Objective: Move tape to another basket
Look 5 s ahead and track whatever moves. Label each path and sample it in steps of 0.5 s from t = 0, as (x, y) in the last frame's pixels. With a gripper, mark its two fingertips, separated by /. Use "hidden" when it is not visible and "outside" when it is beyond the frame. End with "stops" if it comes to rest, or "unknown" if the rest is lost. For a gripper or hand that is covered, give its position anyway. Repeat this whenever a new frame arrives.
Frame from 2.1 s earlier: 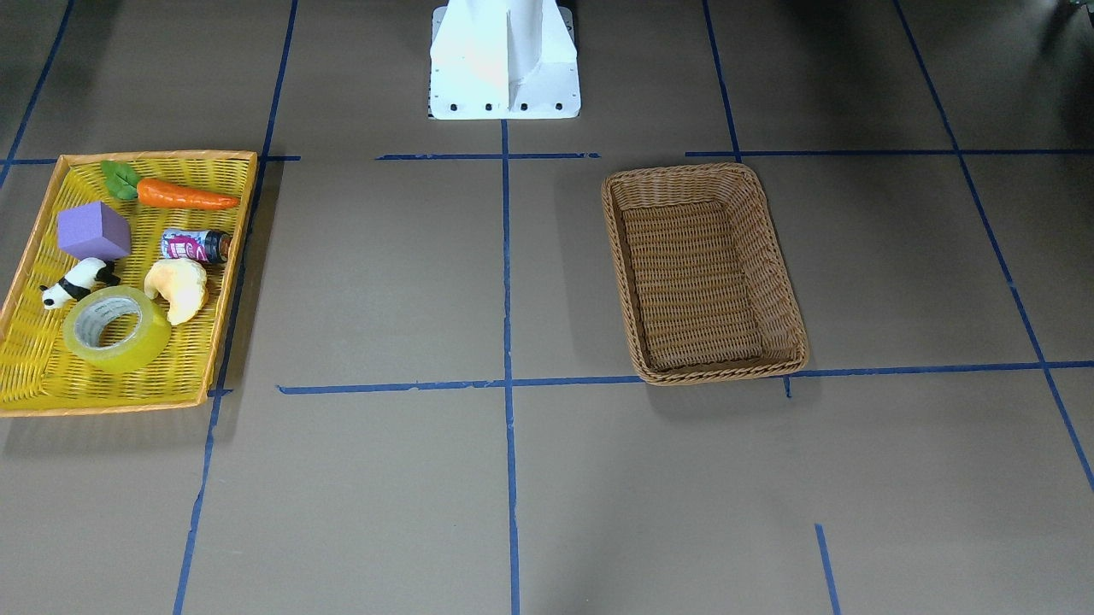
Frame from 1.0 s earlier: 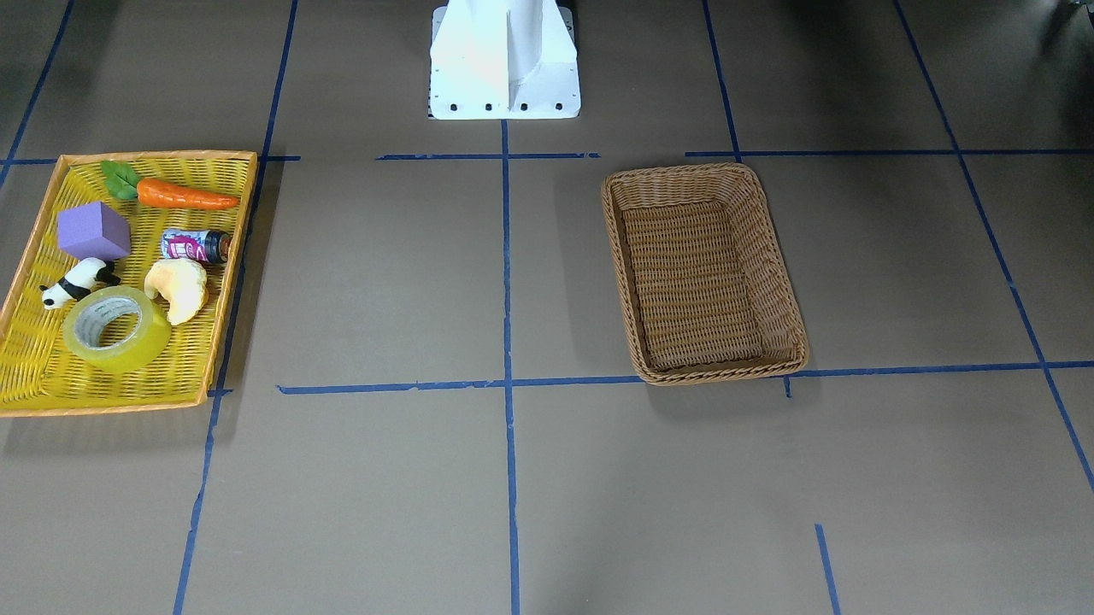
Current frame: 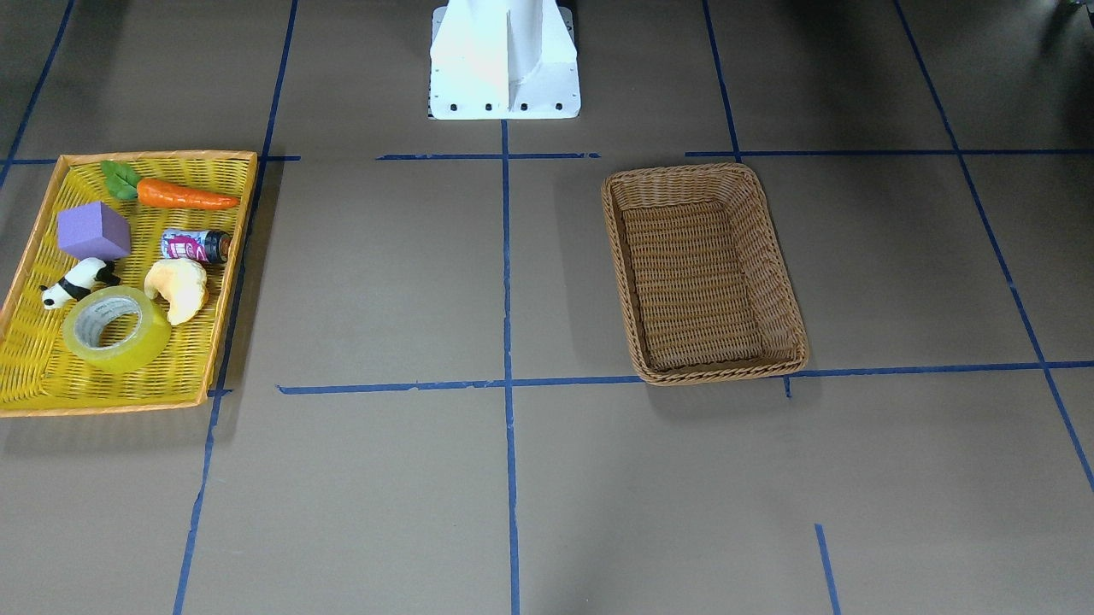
yellow tape roll: (116, 328) (116, 328) (116, 328) (116, 328) (116, 328) (116, 328) (116, 328) (118, 331) (119, 334) (128, 330) (144, 320)
robot's right gripper: outside outside outside (88, 345)/(15, 359) (106, 343)/(36, 355) (115, 340)/(47, 351) (113, 340)/(49, 350) (111, 339)/(47, 349) (104, 340)/(58, 346) (95, 340)/(80, 342) (96, 320)/(80, 324)

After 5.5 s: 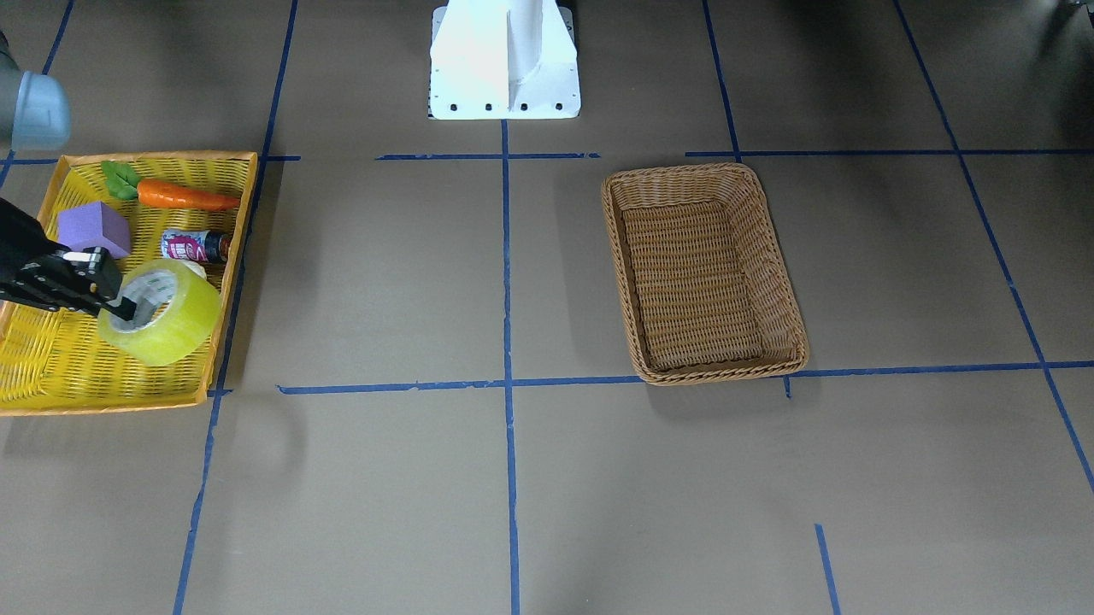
yellow tape roll: (159, 311) (253, 277) (346, 242) (415, 190) (454, 119) (496, 58) (503, 51) (507, 47) (511, 44) (514, 42) (520, 42)
robot's left gripper: outside outside/(1075, 256) (983, 261)/(936, 251) (831, 243)/(791, 229) (741, 189)/(722, 167) (651, 130)/(652, 103) (571, 80)/(577, 56) (540, 56)/(542, 31) (533, 49)/(535, 24) (528, 48)/(529, 24) (523, 47)/(523, 26)
robot's right gripper: (134, 313)/(120, 316) (233, 293)/(221, 296) (336, 255)/(327, 260) (404, 201)/(398, 207) (441, 128)/(437, 137) (482, 74)/(479, 85) (494, 59)/(490, 69) stops

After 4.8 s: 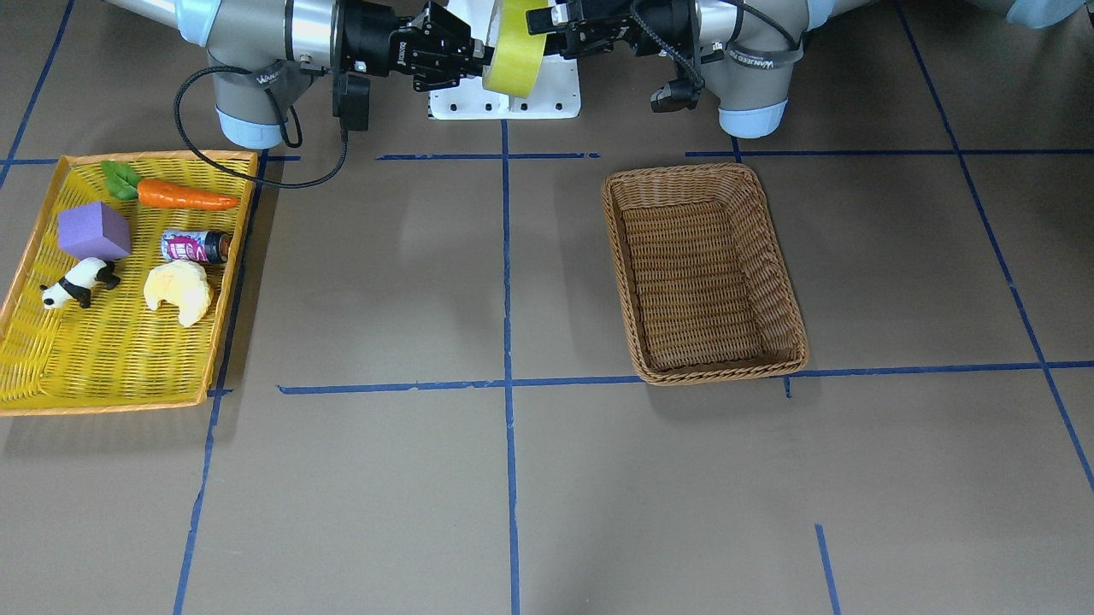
yellow tape roll: (516, 41) (524, 44) (542, 55) (582, 83) (620, 135) (657, 192) (692, 239) (707, 263) (701, 265) stops
robot's left gripper: (527, 48)/(527, 25) (517, 46)/(518, 33) (516, 41)/(517, 35) (554, 60)/(553, 53) (598, 133)/(593, 129) (630, 197)/(620, 195) (663, 242)/(651, 241) (686, 263)/(674, 263) (697, 252)/(661, 251) (761, 226)/(698, 220) (927, 277)/(857, 266)
robot's right gripper: (501, 59)/(498, 69) (503, 55)/(498, 71) (499, 37)/(484, 79) (481, 73)/(461, 113) (417, 169)/(378, 198) (335, 261)/(278, 282) (212, 315)/(136, 337) (132, 321)/(49, 345) (84, 323)/outside outside outside

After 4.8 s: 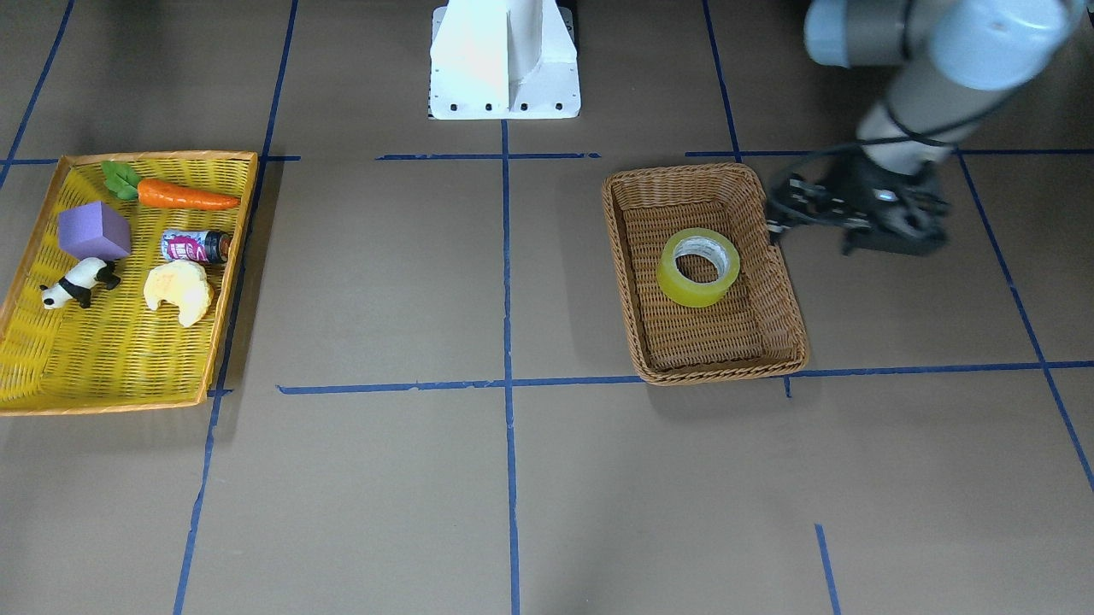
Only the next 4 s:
robot's left gripper: (844, 250)/(776, 240) (1030, 302)/(959, 292) outside outside outside outside stops

